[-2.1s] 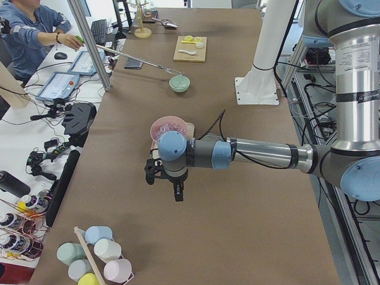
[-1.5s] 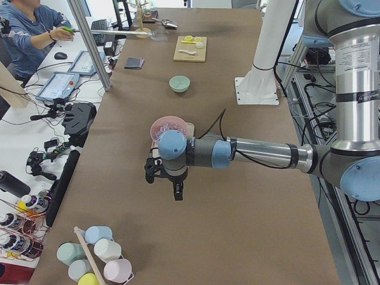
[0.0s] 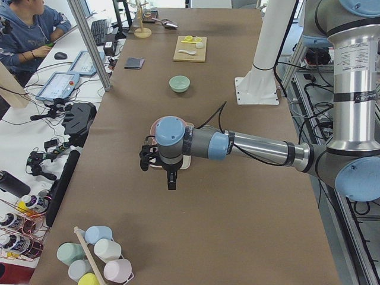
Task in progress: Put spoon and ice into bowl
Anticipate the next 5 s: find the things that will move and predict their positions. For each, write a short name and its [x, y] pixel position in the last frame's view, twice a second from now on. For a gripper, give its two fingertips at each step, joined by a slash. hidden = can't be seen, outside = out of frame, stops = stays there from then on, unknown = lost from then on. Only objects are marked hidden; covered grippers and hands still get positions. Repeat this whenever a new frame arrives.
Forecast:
robot's left gripper: [173, 186]/[174, 165] [170, 183]/[172, 162] [168, 181]/[171, 161] [163, 169]/[165, 150] [158, 150]/[159, 133] [159, 140]/[160, 125] [162, 133]/[162, 118] stops
robot's right gripper: [187, 7]/[186, 3] [188, 8]/[187, 4] [187, 8]/[186, 5] [184, 10]/[184, 8] [180, 20]/[181, 17] [179, 31]/[180, 27] [182, 40]/[183, 36] [185, 47]/[186, 43] [187, 52]/[188, 49] [186, 54]/[187, 52] [186, 53]/[186, 52]

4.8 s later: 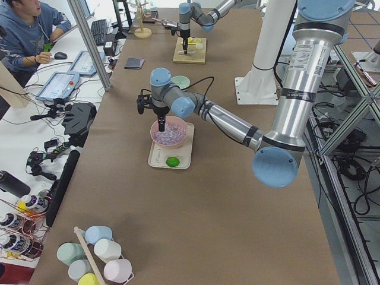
white spoon: [187, 52] [185, 54] [183, 55] [181, 57] [179, 64] [177, 70] [175, 75] [173, 80] stops
robot's left gripper: [162, 131]/[162, 117] [163, 133]/[163, 121] [165, 132]/[167, 122] [169, 134]/[171, 124] [179, 139]/[180, 129] [182, 141]/[184, 132] stops
robot's right gripper: [186, 53]/[186, 52] [184, 52]/[184, 51] [180, 54]/[180, 53] [178, 59]/[179, 58] [177, 64]/[178, 64] [175, 72]/[175, 71] [171, 75]/[172, 75] [169, 77]/[171, 76] [166, 74]/[171, 72] [168, 58]/[174, 54] [170, 46]/[175, 43]

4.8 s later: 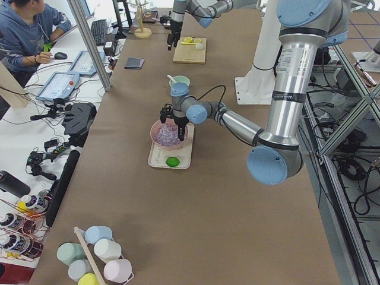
clear ice cube: [180, 140] [181, 136] [181, 132] [178, 114] [175, 91] [175, 80] hidden hidden hidden hidden hidden
robot's left gripper: [182, 140]/[183, 133] [182, 138]/[183, 135] [182, 135]/[182, 132] [177, 112]/[177, 110] [173, 91]/[173, 88] [174, 80]/[174, 77] [177, 79]/[177, 76] [174, 88]/[175, 78] [162, 109]/[167, 98] [149, 136]/[157, 123] [142, 172]/[151, 154]
robot's right gripper: [169, 50]/[174, 47] [171, 39]/[175, 37] [170, 36]/[175, 34] [171, 25]/[174, 23] [178, 13]/[180, 11] [184, 10]/[184, 7] [184, 10]/[185, 7] [184, 11]/[184, 7] [184, 11]/[183, 7] [183, 10]/[183, 5] [184, 8]/[183, 3]

